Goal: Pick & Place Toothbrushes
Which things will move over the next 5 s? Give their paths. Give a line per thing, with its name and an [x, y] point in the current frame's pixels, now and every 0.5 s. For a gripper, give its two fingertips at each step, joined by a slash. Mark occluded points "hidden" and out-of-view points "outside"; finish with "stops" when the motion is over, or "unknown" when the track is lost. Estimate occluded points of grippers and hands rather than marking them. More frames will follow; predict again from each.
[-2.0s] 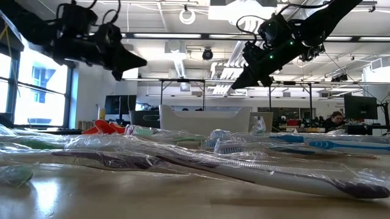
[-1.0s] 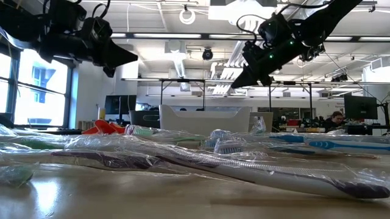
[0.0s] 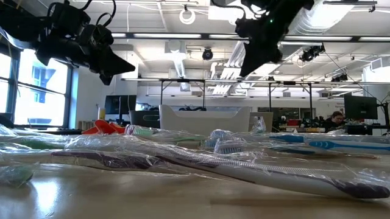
blue and white wrapped toothbrush: [381, 148] [381, 148] [381, 148] [381, 148] [381, 148] [381, 148] [381, 148] [381, 148] [381, 148] [380, 149] [377, 125]
robot's right gripper: [243, 76]/[243, 76] [270, 77]/[270, 77] [290, 73]/[290, 73] [324, 63]/[324, 63] [341, 57]/[344, 62] [357, 66]/[360, 75] [381, 105]/[380, 109] outside outside outside outside

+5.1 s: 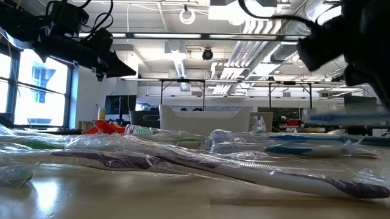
blue and white wrapped toothbrush: [377, 119] [336, 64] [292, 64] [251, 61] [237, 49] [220, 57] [203, 63] [194, 60] [202, 74] [205, 88] [207, 102]
robot's right gripper: outside [324, 68]/[324, 69] [282, 70]/[282, 71] [245, 60]/[245, 60] [231, 45]/[231, 46] [216, 52]/[216, 52] [199, 59]/[200, 59] [190, 57]/[190, 58] [197, 71]/[197, 71] [205, 89]/[205, 90] [204, 111]/[204, 112]

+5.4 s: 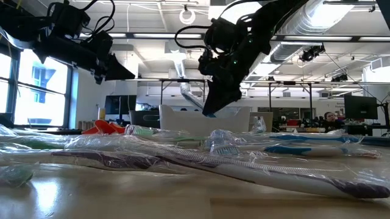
robot's left gripper: [135, 77]/[135, 77] [135, 77]/[135, 77] [135, 77]/[135, 77] [135, 78]/[135, 78] [133, 83]/[133, 83] [132, 84]/[132, 84] [132, 84]/[132, 84] [132, 84]/[132, 84] [133, 83]/[133, 83] [133, 83]/[133, 83] [130, 88]/[130, 88]
robot's right gripper: [205, 113]/[208, 114] [205, 106]/[207, 109] [208, 78]/[210, 81] [220, 88]/[221, 90] [247, 90]/[247, 91] [247, 70]/[247, 70] stops

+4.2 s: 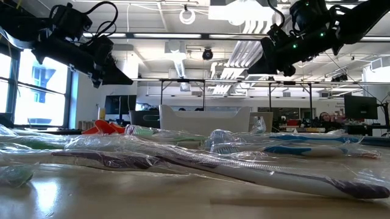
robot's left gripper: [133, 83]/[133, 83] [132, 84]/[132, 84] [129, 90]/[129, 90] [129, 89]/[129, 89] [129, 89]/[129, 89] [129, 89]/[129, 89] [129, 89]/[129, 89] [130, 89]/[130, 89] [131, 87]/[131, 87] [130, 88]/[130, 88] [132, 82]/[132, 82]
robot's right gripper: [248, 72]/[248, 72] [247, 71]/[248, 71] [246, 70]/[246, 70] [246, 70]/[246, 70] [246, 70]/[246, 70] [247, 72]/[247, 72] [247, 72]/[247, 72] [249, 78]/[249, 78] stops

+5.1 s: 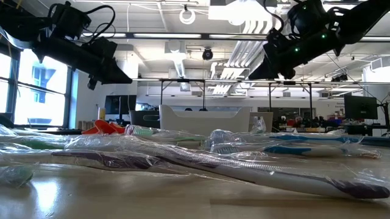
green and white wrapped toothbrush: [50, 134] [50, 134] [50, 134] [50, 134] [50, 134] [50, 134] [50, 134] [50, 134] [50, 134] [49, 130] [63, 105]
robot's left gripper: [132, 81]/[132, 81] [134, 80]/[134, 80] [117, 98]/[117, 98] [106, 106]/[106, 106] [99, 119]/[99, 119] [97, 120]/[98, 117] [102, 121]/[102, 119] [96, 139]/[96, 139] [95, 143]/[95, 143] [89, 138]/[89, 138] [108, 95]/[108, 95]
robot's right gripper: [249, 77]/[249, 77] [246, 59]/[246, 59] [247, 67]/[247, 67] [248, 69]/[248, 69] [248, 69]/[248, 69] [249, 72]/[249, 72] [249, 72]/[249, 72] [249, 73]/[249, 73] [249, 73]/[249, 73] [250, 77]/[250, 77] [250, 77]/[250, 77]

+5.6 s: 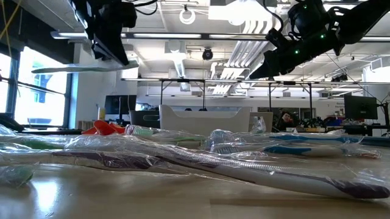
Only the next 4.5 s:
green and white wrapped toothbrush: [85, 69] [110, 68] [135, 67] [151, 82] [160, 96] [159, 102] [159, 109] [159, 113] hidden hidden
robot's left gripper: [128, 64]/[128, 64] [145, 60]/[145, 60] [157, 55]/[157, 55] [169, 70]/[169, 70] [175, 79]/[175, 79] [175, 94]/[175, 94] [172, 98]/[172, 98] [170, 99]/[171, 99] [168, 99]/[172, 97] [169, 96]/[173, 94]

